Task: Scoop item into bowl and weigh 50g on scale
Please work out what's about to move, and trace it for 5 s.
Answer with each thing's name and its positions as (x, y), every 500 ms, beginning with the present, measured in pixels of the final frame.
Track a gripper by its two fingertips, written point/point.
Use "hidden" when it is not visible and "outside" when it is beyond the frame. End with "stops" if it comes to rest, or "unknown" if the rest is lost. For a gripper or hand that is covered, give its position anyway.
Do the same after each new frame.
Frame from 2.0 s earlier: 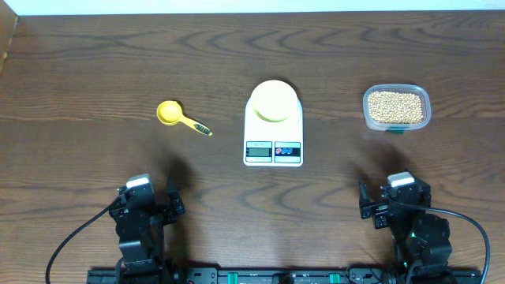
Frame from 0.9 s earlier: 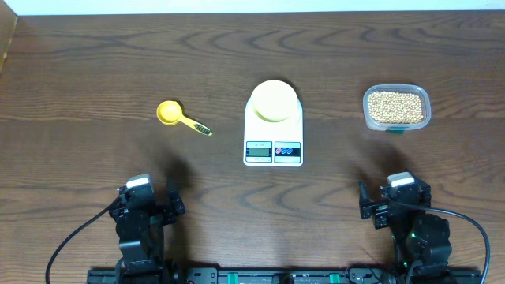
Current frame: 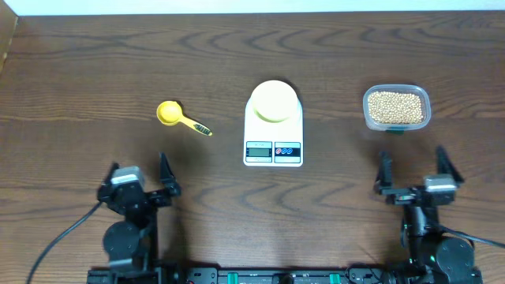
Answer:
robot's left gripper: (116, 162)/(161, 153) (88, 83)/(143, 79) (137, 138)/(177, 131) (139, 144)/(176, 135) (122, 108)/(159, 98) (124, 124)/(158, 113) (129, 125)/(161, 115) (133, 124)/(163, 114) (137, 119)/(158, 112) (147, 120)/(156, 116) (151, 118)/(152, 117)
robot's right gripper: (385, 150)/(437, 146) (398, 88)/(460, 80) (347, 102)/(389, 91) (338, 93)/(378, 84) (335, 90)/(374, 88) (336, 94)/(373, 95) stops

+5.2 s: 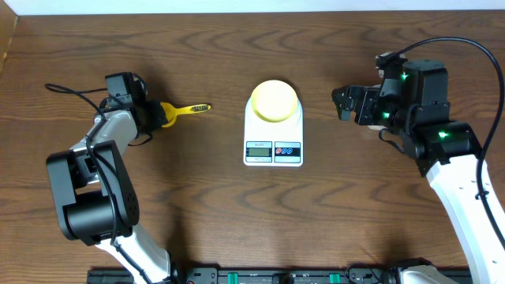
yellow measuring scoop: (177, 112) (192, 95) (242, 95) (278, 101) (276, 102) (278, 104) (280, 105) (289, 103) (324, 90) (364, 89) (389, 100)
robot's left gripper: (155, 117)/(156, 116) (162, 86)/(163, 86) (239, 92)/(240, 92) (261, 94)/(262, 94) (255, 97)/(256, 97) (260, 99)/(261, 99) (262, 100)/(263, 100) (256, 98)/(270, 99) (233, 110)/(250, 113) (238, 138)/(255, 147) (254, 150)/(270, 161)
robot's right gripper: (334, 93)/(371, 95) (330, 91)/(366, 92) (325, 71)/(353, 82) (304, 98)/(324, 102) (298, 113)/(309, 112) (300, 113)/(308, 112) (304, 112)/(304, 112) (306, 111)/(306, 111) (337, 99)/(337, 99) (369, 94)/(369, 94) (396, 104)/(396, 104)

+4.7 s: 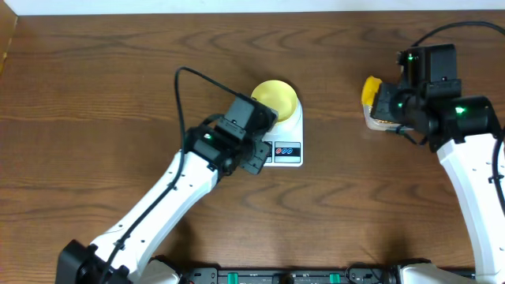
yellow measuring scoop: (377, 93) (397, 104) (400, 107) stops
robot's left gripper: (247, 143)/(264, 154) (264, 153)/(279, 164) (279, 153)/(286, 156) (286, 153)/(287, 153) (278, 148)/(279, 148) (277, 147)/(278, 147) (276, 149)/(277, 149) (278, 152)/(279, 153) (279, 150)/(280, 151) stops
robot's right gripper: (383, 101)/(383, 101) (403, 109)/(403, 109) (407, 114)/(407, 114) stops

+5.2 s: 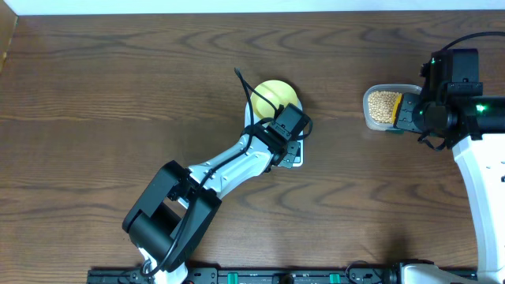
robot's left gripper: (278, 148)/(279, 149) (278, 148)/(279, 149) (277, 149)/(279, 149) (277, 149)/(278, 149) (275, 151)/(276, 152) (273, 151)/(274, 152) (276, 147)/(277, 147) (274, 148)/(275, 149) (247, 112)/(249, 112) (187, 113)/(188, 113) (186, 118)/(188, 117)
robot's right gripper: (409, 115)/(409, 115) (409, 114)/(409, 114) (409, 113)/(409, 113) (409, 112)/(409, 112) (409, 112)/(409, 112) (409, 111)/(409, 111) (409, 111)/(409, 111) (409, 111)/(409, 111) (409, 111)/(409, 111) (428, 110)/(428, 110) (421, 109)/(421, 109)

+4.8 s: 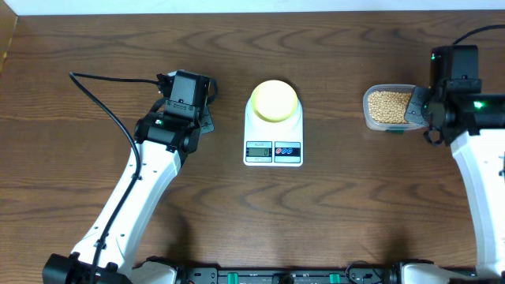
robot's left gripper: (185, 115)/(186, 114) (180, 121)/(200, 116) (182, 124)/(217, 116) (198, 124)/(233, 120) (223, 151)/(258, 156) (240, 163)/(274, 173) stops
robot's right gripper: (428, 108)/(428, 108) (419, 105)/(419, 105) (415, 107)/(415, 107) (411, 108)/(411, 108) (410, 107)/(410, 107) (410, 107)/(410, 107) (403, 107)/(403, 107) (398, 112)/(398, 112) (397, 113)/(397, 113) stops

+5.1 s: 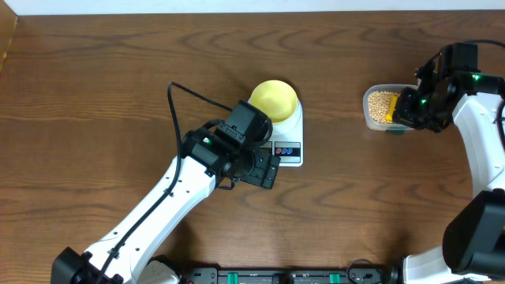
yellow measuring scoop: (397, 109) (398, 109) (399, 111) (398, 114) (398, 116) (398, 116) (395, 116) (400, 114) (396, 110) (392, 103) (388, 96)
robot's right gripper: (395, 117)/(395, 117) (402, 116)/(402, 116) (406, 118)/(406, 118) (403, 132)/(403, 132) (402, 135)/(402, 135) (400, 136)/(400, 136) (398, 136)/(398, 136) (407, 132)/(407, 132) (406, 129)/(406, 129) (410, 125)/(410, 125) (406, 120)/(406, 120)

